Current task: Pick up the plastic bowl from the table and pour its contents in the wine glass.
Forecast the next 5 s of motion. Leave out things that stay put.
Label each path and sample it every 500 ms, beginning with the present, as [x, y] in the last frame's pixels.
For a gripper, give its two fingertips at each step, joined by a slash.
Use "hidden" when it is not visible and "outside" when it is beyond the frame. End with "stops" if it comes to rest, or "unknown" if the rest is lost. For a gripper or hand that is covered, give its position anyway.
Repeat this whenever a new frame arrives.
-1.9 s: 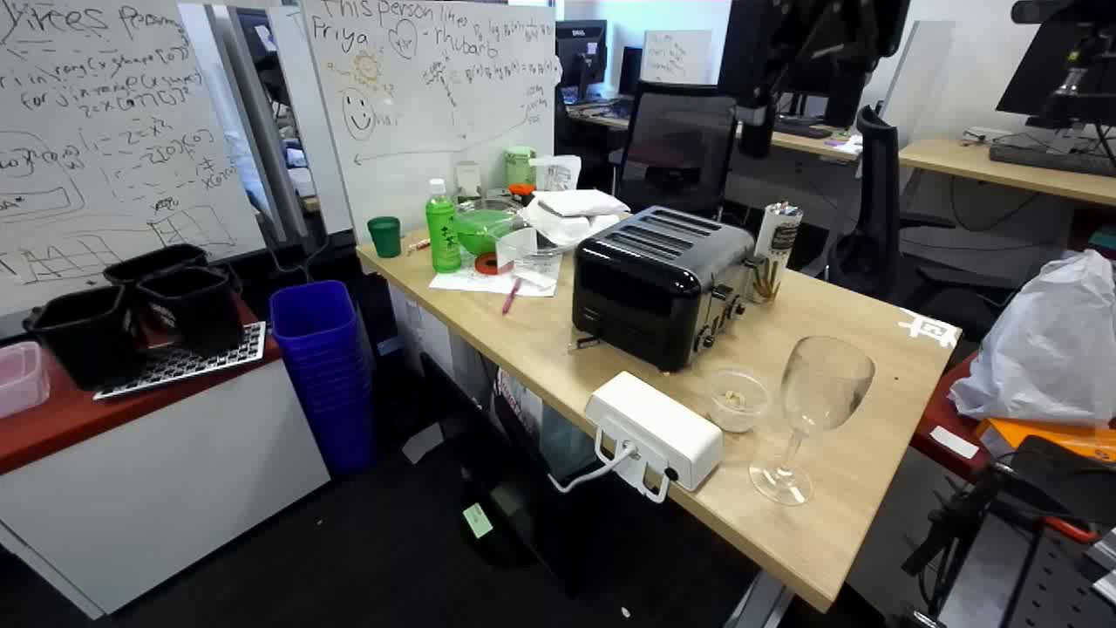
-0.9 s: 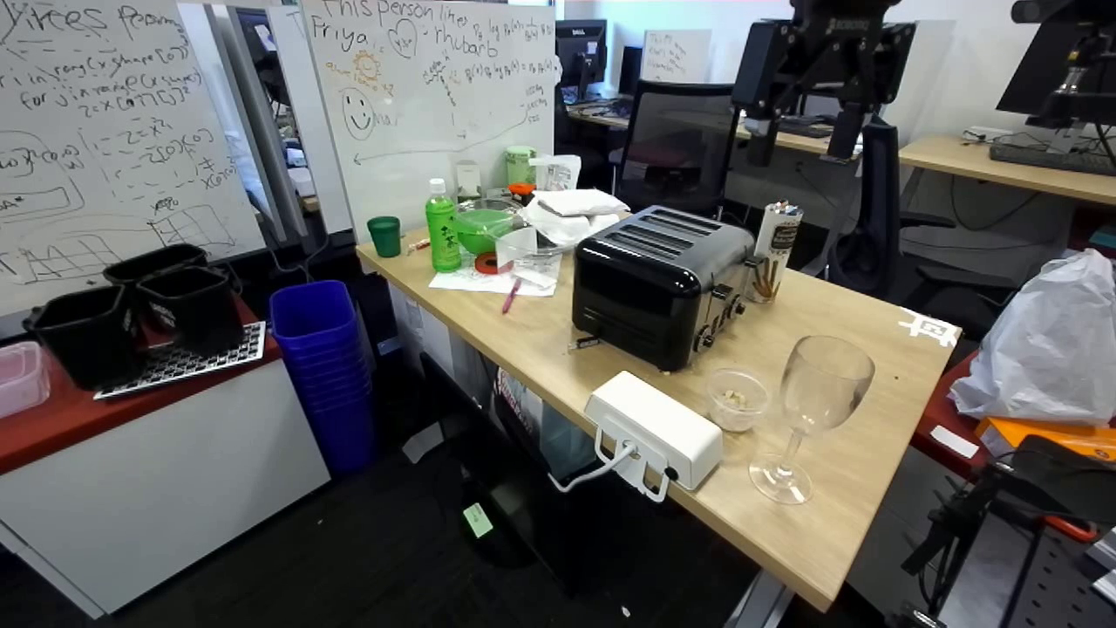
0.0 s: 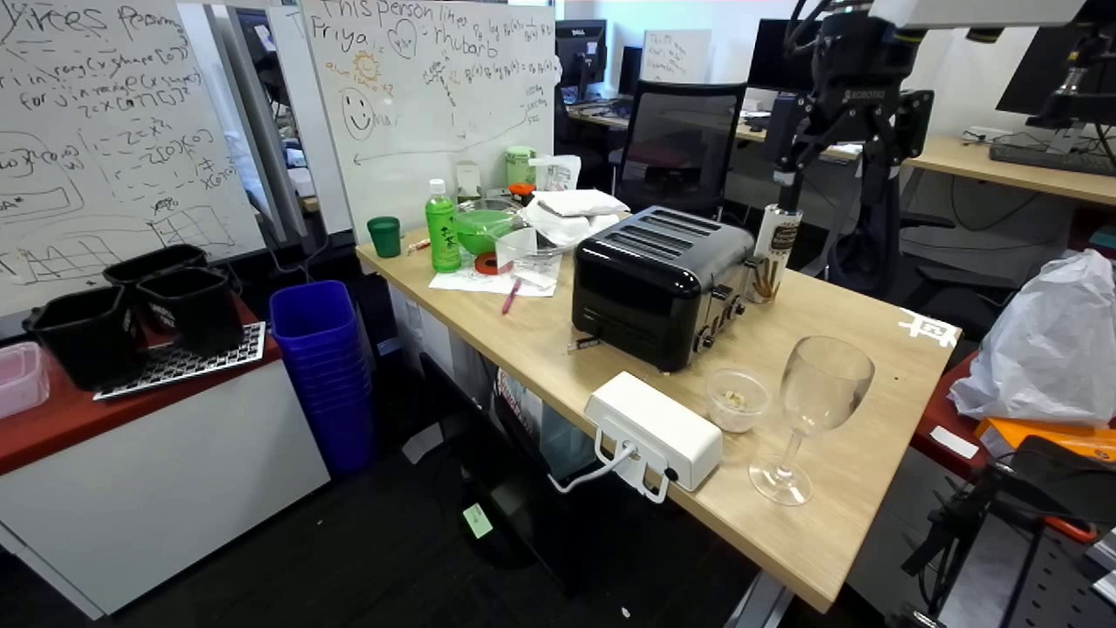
gripper: [864, 200]/[790, 206] [860, 213]/[787, 218] [831, 288]/[760, 280] [820, 306]/[750, 289] [820, 306]/[750, 290] [830, 310]/[763, 294] [817, 327]/[756, 312] [817, 327]/[755, 311] [818, 338]/[758, 325] [813, 355]/[765, 346] [809, 356]/[762, 346]

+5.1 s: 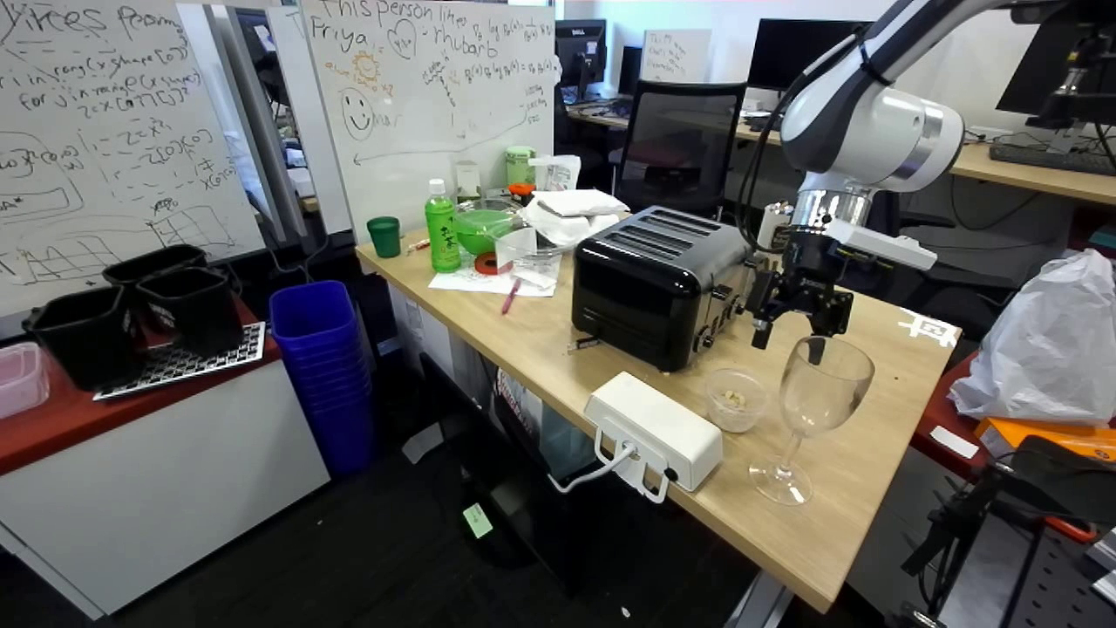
clear plastic bowl with snacks: [736, 399] [736, 399] [736, 399] [736, 399] [736, 399] [736, 399] [736, 399] [736, 399] [735, 397] [735, 387] [747, 376]
gripper: [809, 356]/[762, 346] [807, 352]/[761, 343] [805, 354]/[761, 345] [787, 367]/[745, 359] [777, 372]/[736, 364] [779, 372]/[736, 367] [779, 378]/[736, 373] [780, 385]/[738, 382] [769, 390]/[747, 388] [759, 386]/[754, 386] [765, 375]/[760, 375]

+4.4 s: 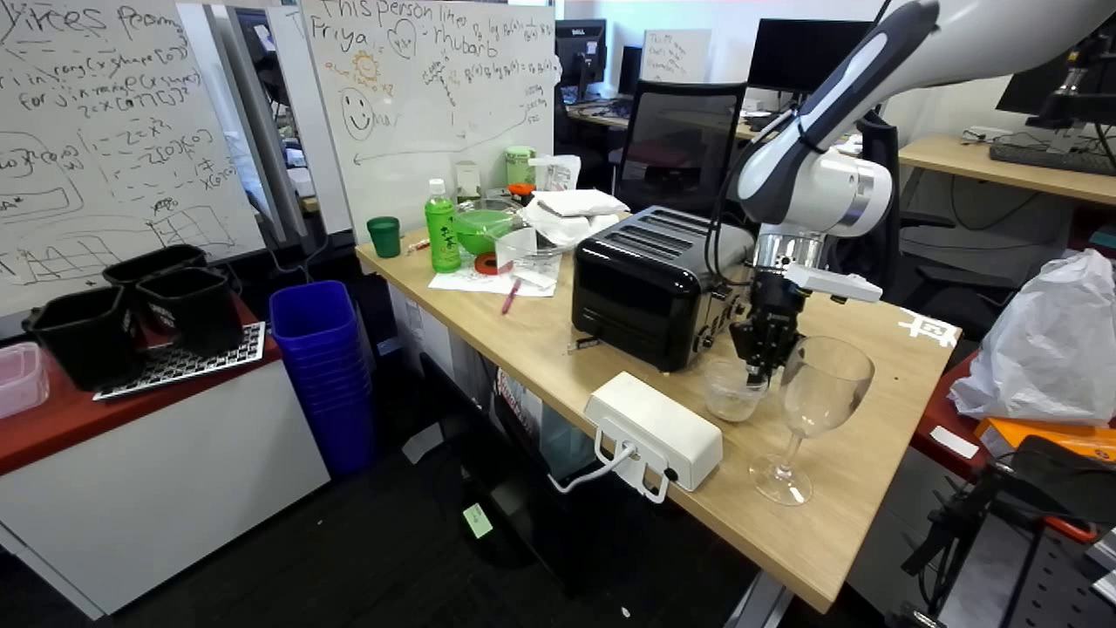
clear plastic bowl with snacks: [732, 389] [745, 378] [757, 368] [770, 357] [793, 340] [811, 322] [825, 305] [839, 290] [845, 285] [847, 286] [856, 276]
gripper: [759, 387]/[754, 386] [762, 379]/[757, 379] [786, 362]/[780, 362] [802, 351]/[796, 351] [827, 336]/[820, 336] [847, 319]/[840, 319] [858, 302]/[850, 302] [881, 286]/[872, 286] [887, 285]/[878, 285] [888, 285]/[879, 285] [894, 276]/[884, 277]

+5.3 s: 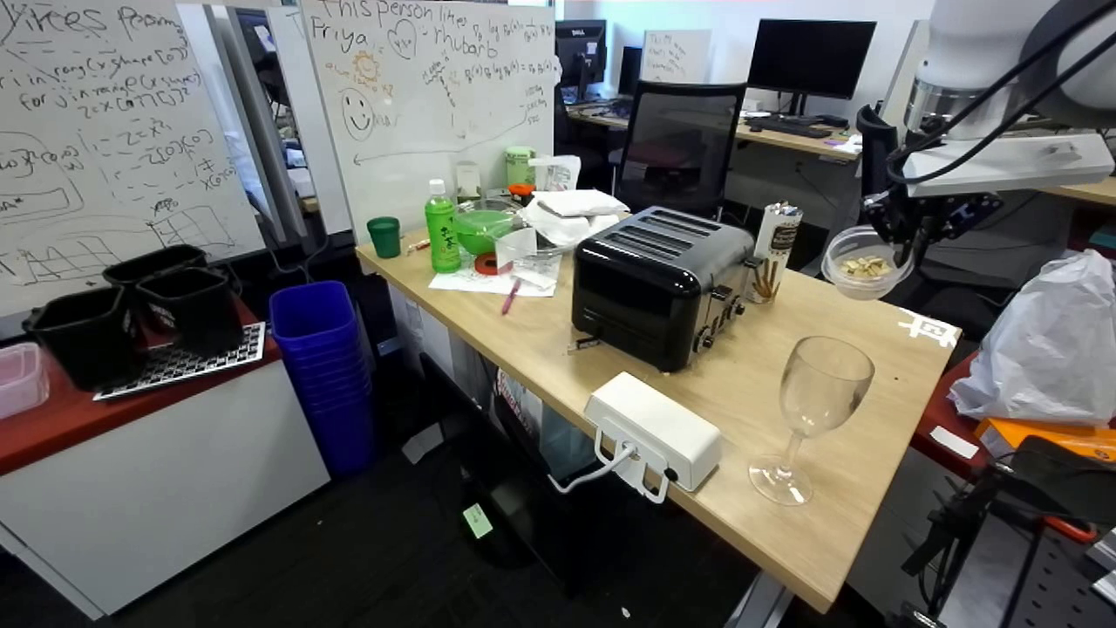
clear plastic bowl with snacks: [867, 263] [869, 266] [866, 269] [860, 272] [861, 272] [873, 275] [884, 277] [895, 293] [905, 312] [904, 303] [903, 298]
gripper: [908, 258]/[899, 259] [913, 256]/[903, 257] [912, 262]/[902, 263] [901, 264]/[891, 266] [901, 264]/[891, 266] [904, 265]/[894, 267] [925, 261]/[914, 264] [938, 276]/[928, 280] [941, 289]/[931, 294] [943, 274]/[933, 280] [940, 272]/[930, 277]

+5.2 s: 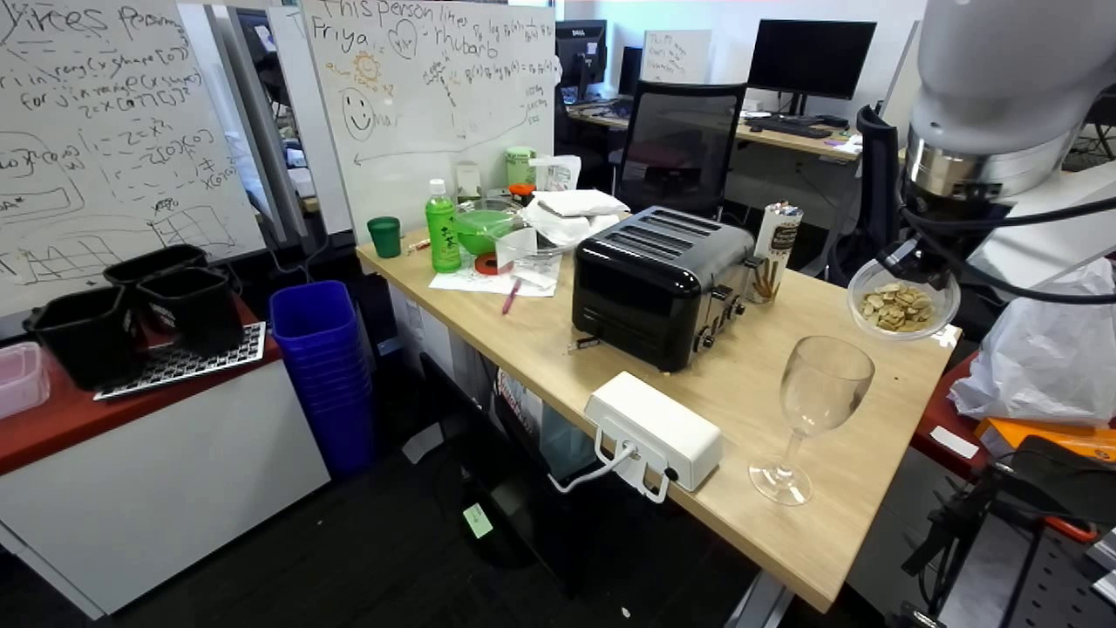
clear plastic bowl with snacks: [903, 298] [900, 302] [894, 300] [887, 298] [882, 300] [882, 311] [882, 322] [881, 326] [877, 321] [870, 317] [865, 315]
gripper: [940, 272]/[930, 277] [937, 274]/[927, 279] [940, 275]/[931, 282] [922, 257]/[913, 265] [912, 262]/[903, 270] [912, 262]/[903, 270] [913, 271]/[904, 279] [912, 289]/[904, 297] [904, 284]/[895, 292] stops

